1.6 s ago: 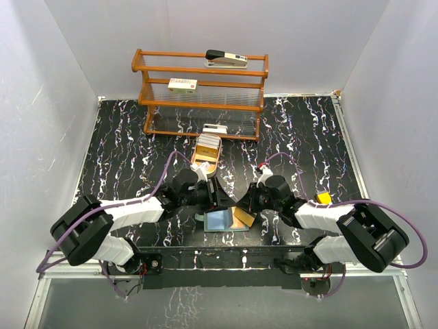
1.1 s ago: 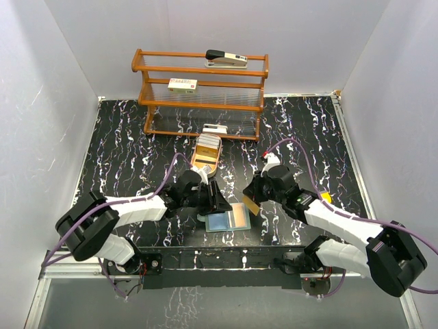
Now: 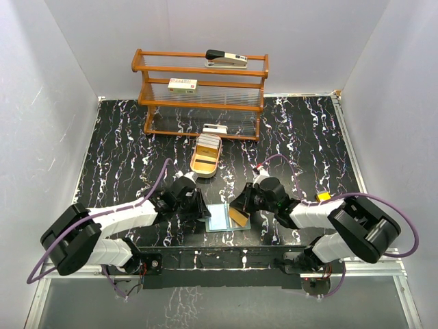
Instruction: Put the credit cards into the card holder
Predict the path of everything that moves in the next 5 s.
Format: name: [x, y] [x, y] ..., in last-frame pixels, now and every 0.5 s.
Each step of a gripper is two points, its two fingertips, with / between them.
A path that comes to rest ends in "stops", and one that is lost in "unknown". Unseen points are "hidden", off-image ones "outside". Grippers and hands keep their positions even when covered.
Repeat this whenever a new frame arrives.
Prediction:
robot's left gripper: [207, 215]/[210, 215] [207, 217]/[210, 216] [208, 217]/[210, 217] [209, 218]/[211, 217] [211, 220]/[212, 219] [212, 220]/[212, 220] [212, 220]/[213, 220] [211, 220]/[213, 219] [210, 220]/[213, 219] [218, 210]/[218, 209] [224, 211]/[225, 210]

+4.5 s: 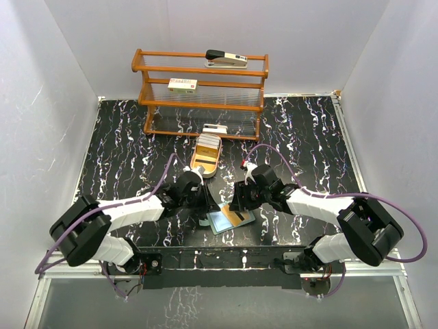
robot's left gripper: [219, 209]/[220, 209] [225, 210]/[226, 210] [223, 211]/[223, 211] [223, 212]/[223, 212] [223, 212]/[224, 212] [212, 212]/[215, 211] [207, 217]/[208, 217] stops

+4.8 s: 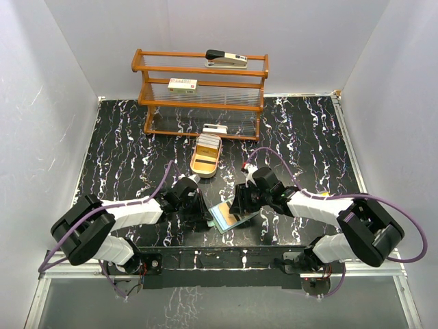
orange credit card with black stripe: [229, 212] [228, 214] [226, 216] [224, 217] stops
robot's left gripper: [211, 217]/[212, 217] [209, 215]/[210, 214] [210, 214]/[211, 214] [209, 213]/[210, 213] [195, 193]/[209, 189] [172, 193]/[194, 186] [165, 194]/[187, 190] stops
robot's right gripper: [230, 211]/[237, 209] [229, 207]/[238, 206] [223, 209]/[232, 208] [221, 212]/[229, 212] [222, 199]/[232, 197] [206, 157]/[220, 150] [198, 150]/[209, 139] [207, 152]/[216, 140] [208, 149]/[213, 142] stops

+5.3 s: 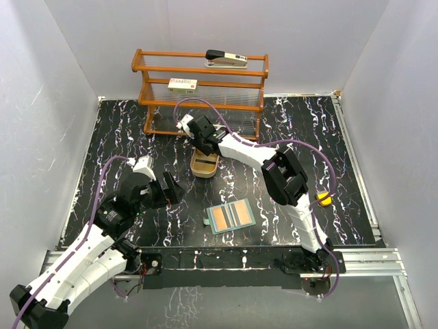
robot's left gripper: [163, 194]/[185, 190] [163, 194]/[185, 190] [163, 194]/[185, 190] [163, 194]/[185, 190] [163, 195]/[185, 190] [164, 195]/[185, 191] [164, 195]/[186, 191] [164, 195]/[186, 191] [165, 195]/[186, 191] [167, 194]/[188, 190] [175, 197]/[194, 190]

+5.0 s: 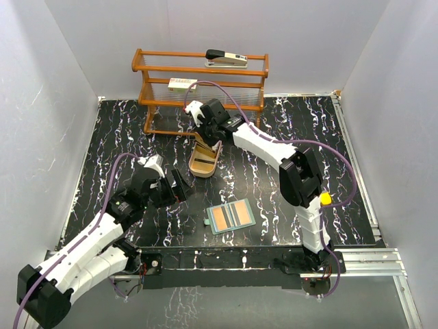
orange credit card: [205, 143] [206, 147] [206, 150] [206, 150] [206, 150] [206, 150] [206, 149] [207, 149] [210, 165] [207, 170] [208, 179]
robot's left gripper: [174, 196]/[194, 190] [176, 196]/[195, 190] [175, 194]/[194, 189] [168, 192]/[188, 186] [166, 192]/[186, 187] [167, 192]/[187, 187] [169, 193]/[189, 188] [177, 194]/[192, 187] [193, 181]/[199, 176] [202, 172]/[202, 171] [203, 177]/[203, 177]
robot's right gripper: [205, 142]/[206, 141] [208, 144]/[209, 144] [203, 150]/[213, 140] [205, 153]/[215, 138] [207, 149]/[214, 140] [207, 147]/[211, 141] [206, 145]/[207, 144] [211, 143]/[212, 142] [213, 166]/[214, 166] [212, 169]/[212, 169] [213, 174]/[218, 174]

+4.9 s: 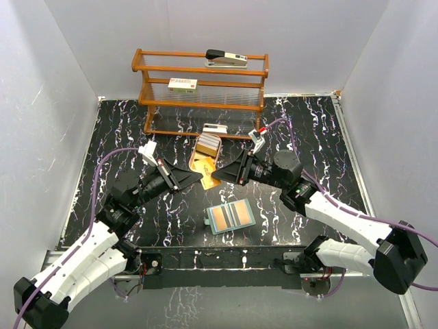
orange credit card: [207, 173] [209, 195] [213, 207] [217, 213] [218, 216] [219, 217] [220, 217] [221, 217] [222, 217] stops
robot's left gripper: [202, 173]/[202, 173] [204, 197]/[205, 196] [210, 206]/[211, 206] [214, 211]/[214, 210] [215, 217]/[215, 216] [215, 217]/[216, 216] [215, 215]/[216, 214] stops
robot's right gripper: [212, 173]/[214, 173] [228, 181]/[239, 181] [240, 200]/[251, 199] [239, 213]/[247, 212] [236, 210]/[244, 209] [236, 212]/[243, 211] [236, 211]/[243, 211] [236, 212]/[243, 212] stops

